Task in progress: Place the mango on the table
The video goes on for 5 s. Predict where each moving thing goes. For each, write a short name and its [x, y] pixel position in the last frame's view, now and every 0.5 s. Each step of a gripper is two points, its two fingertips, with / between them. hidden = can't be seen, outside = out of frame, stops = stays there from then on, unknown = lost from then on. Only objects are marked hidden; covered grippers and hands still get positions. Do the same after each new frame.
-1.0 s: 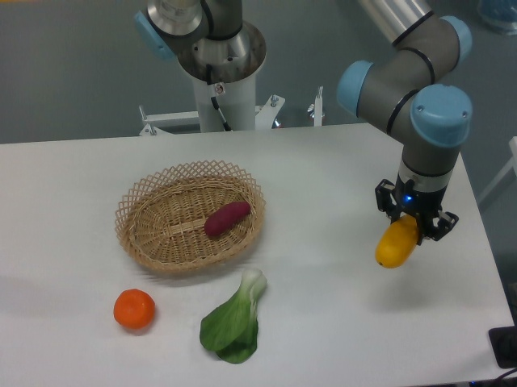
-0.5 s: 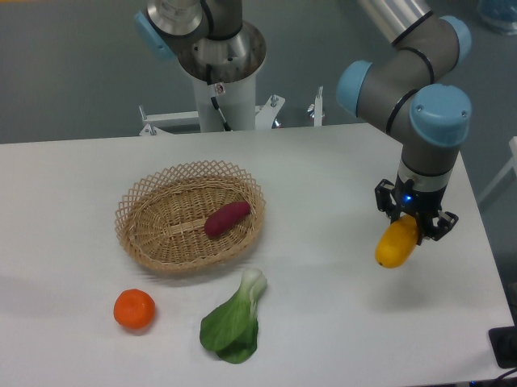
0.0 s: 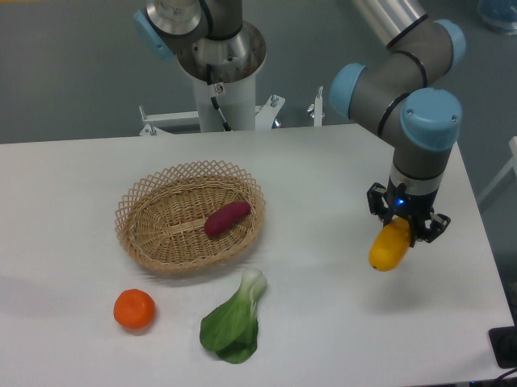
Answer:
yellow mango: [390, 244] [359, 244] [328, 224] [318, 199] [316, 192] [320, 191] stops
gripper: [407, 241]/[391, 231] [378, 242]/[361, 233] [344, 221]/[329, 213] [337, 197]/[326, 188] [339, 194]/[316, 170] [357, 197]/[328, 171] [382, 206]/[348, 181] [402, 229]/[365, 202] [417, 239]/[379, 211] stops

